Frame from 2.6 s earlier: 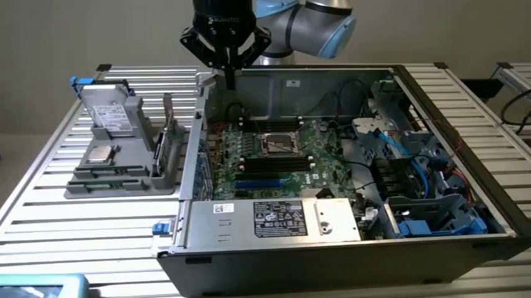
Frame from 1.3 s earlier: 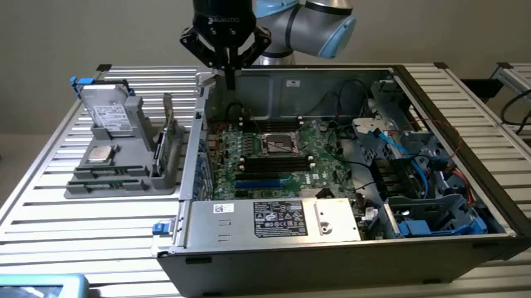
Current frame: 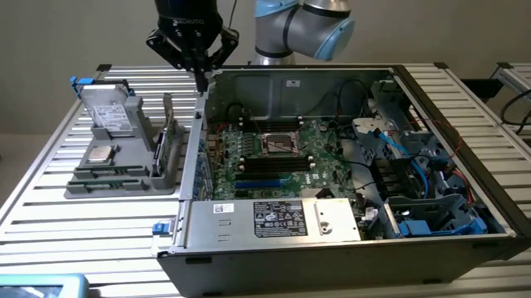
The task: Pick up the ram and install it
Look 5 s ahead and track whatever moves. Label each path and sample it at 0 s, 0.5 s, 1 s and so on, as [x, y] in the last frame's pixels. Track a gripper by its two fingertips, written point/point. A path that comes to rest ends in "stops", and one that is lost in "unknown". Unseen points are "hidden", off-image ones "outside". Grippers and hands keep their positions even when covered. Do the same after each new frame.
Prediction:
gripper: [203, 89]/[202, 89] [189, 90]/[188, 90] [174, 91]/[174, 91] [162, 92]/[162, 92] [152, 94]/[152, 94] [140, 97]/[140, 97] [130, 100]/[130, 100] [122, 103]/[121, 103] [113, 107]/[113, 107] [104, 111]/[103, 111] [93, 115]/[93, 115]

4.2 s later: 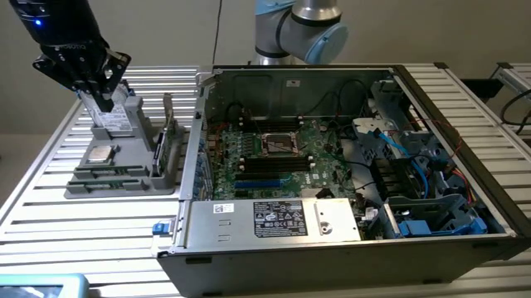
gripper: [109, 108]/[109, 108] [99, 113]/[99, 113] [91, 116]/[90, 116] [90, 120]/[87, 120] [96, 123]/[81, 123] [98, 125]/[78, 125] stops

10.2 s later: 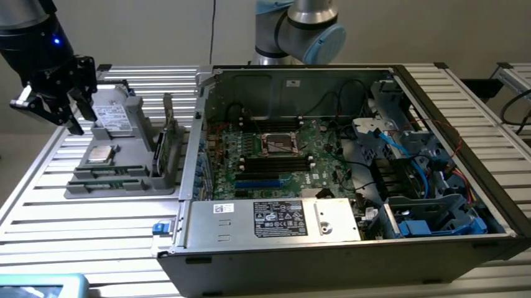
gripper: [91, 120]/[78, 133] [90, 120]/[79, 133] [90, 120]/[79, 133] [90, 120]/[79, 133] [90, 120]/[78, 133] [89, 121]/[78, 134] [87, 121]/[78, 135] [88, 124]/[80, 137] [90, 128]/[83, 141] [92, 131]/[85, 145] [92, 135]/[85, 148]

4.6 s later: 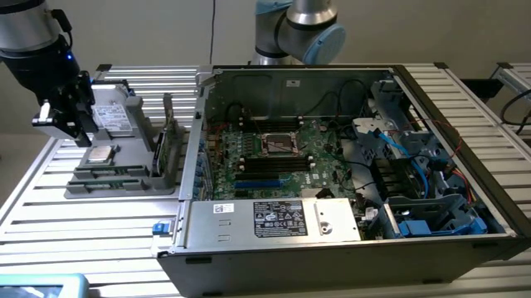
gripper: [92, 132]/[85, 145] [92, 135]/[86, 148] [94, 138]/[87, 151] [95, 140]/[89, 153] [96, 144]/[90, 157] [99, 148]/[92, 161] [101, 152]/[95, 165] [105, 156]/[99, 169] [105, 162]/[99, 175] [107, 165]/[102, 178] [110, 168]/[104, 181]

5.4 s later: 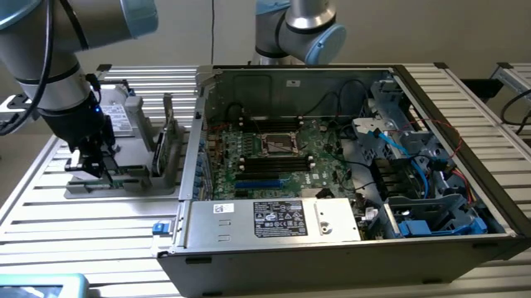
green RAM stick: [105, 185] [105, 185] [105, 185] [105, 185] [105, 185] [105, 185] [105, 183] [102, 180] [98, 174] [93, 167] [87, 159]
gripper: [112, 169]/[106, 182] [113, 171]/[108, 184] [113, 172]/[108, 185] [114, 174]/[109, 187] [115, 175]/[110, 189] [115, 176]/[110, 189] [114, 181]/[112, 185] [111, 180]/[111, 181] [107, 173]/[107, 174] [102, 165]/[102, 166] [97, 157]/[97, 158]

